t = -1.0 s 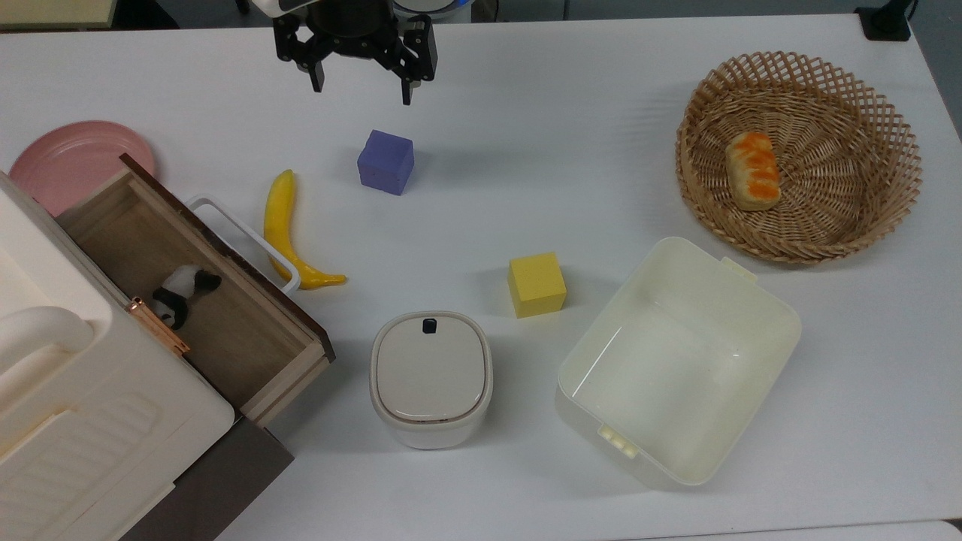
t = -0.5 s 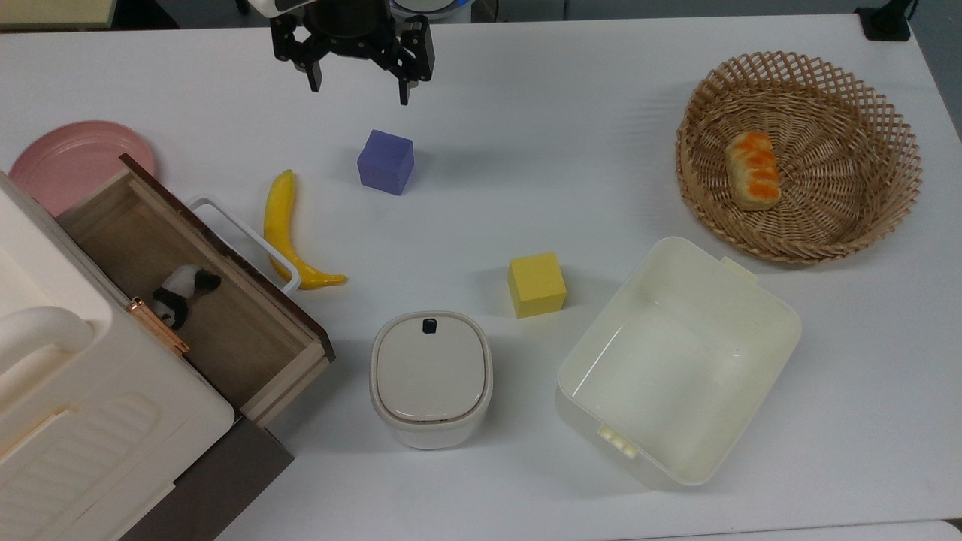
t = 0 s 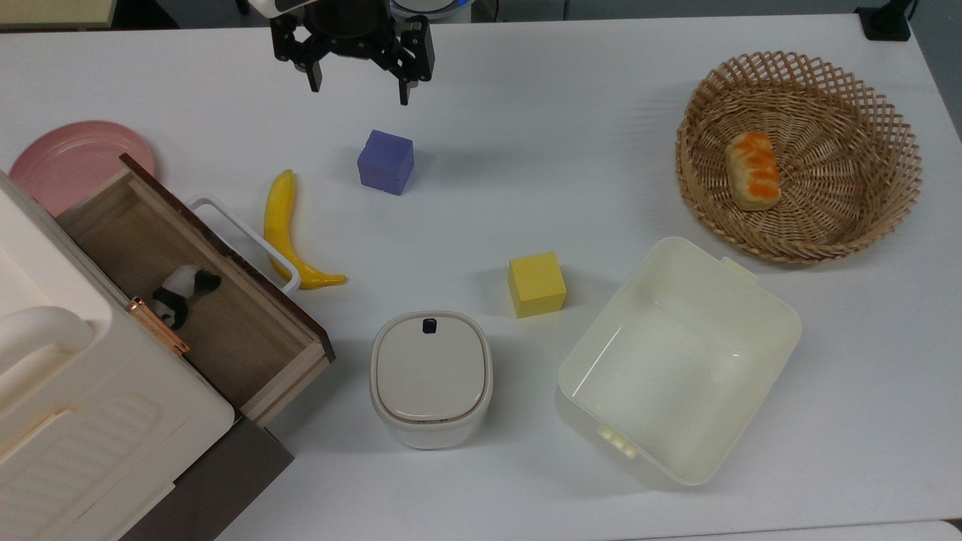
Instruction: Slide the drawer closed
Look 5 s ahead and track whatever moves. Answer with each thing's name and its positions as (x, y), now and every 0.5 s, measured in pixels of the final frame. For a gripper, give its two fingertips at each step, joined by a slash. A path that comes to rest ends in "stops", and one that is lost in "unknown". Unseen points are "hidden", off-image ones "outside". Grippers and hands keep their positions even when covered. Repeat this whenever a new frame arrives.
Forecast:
wooden drawer with white handle: (189, 289) (189, 289) (189, 289) (189, 289) (189, 289) (189, 289) (189, 289) (189, 289) (189, 289) (163, 312) (120, 346)
black and white plush panda: (183, 295) (183, 295) (183, 295) (183, 295) (183, 295) (183, 295) (183, 295) (183, 295) (183, 295) (164, 311) hidden
gripper: (322, 86)/(403, 98) (322, 86)/(403, 98) (322, 86)/(403, 98) (322, 86)/(403, 98) (322, 86)/(403, 98) (322, 86)/(402, 99) (351, 103)/(405, 123) (356, 180)/(380, 197) (295, 233)/(311, 248) (243, 270)/(258, 285) (185, 284)/(199, 299)

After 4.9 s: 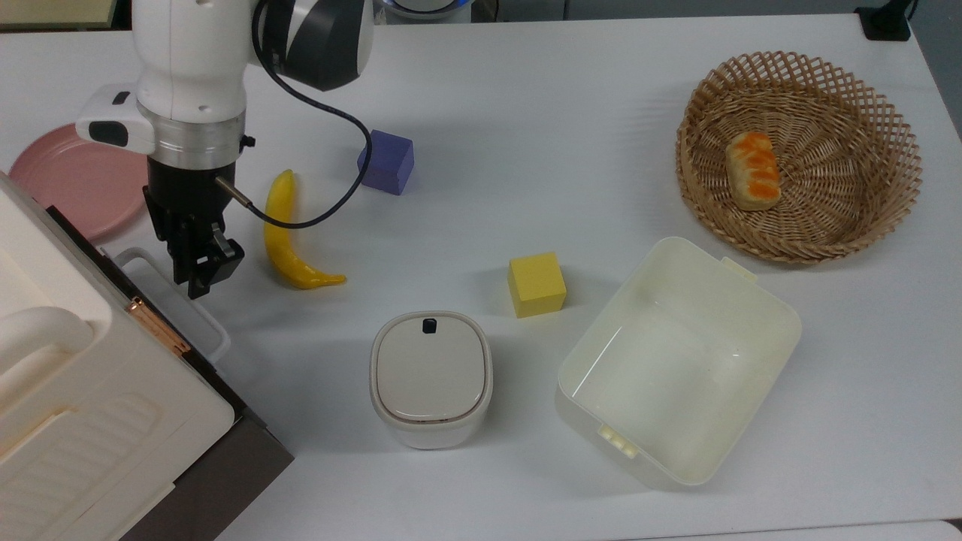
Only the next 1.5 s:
gripper: (187, 281)/(201, 296) (165, 291)/(178, 305) (275, 191)/(318, 209) (314, 62)/(398, 67)

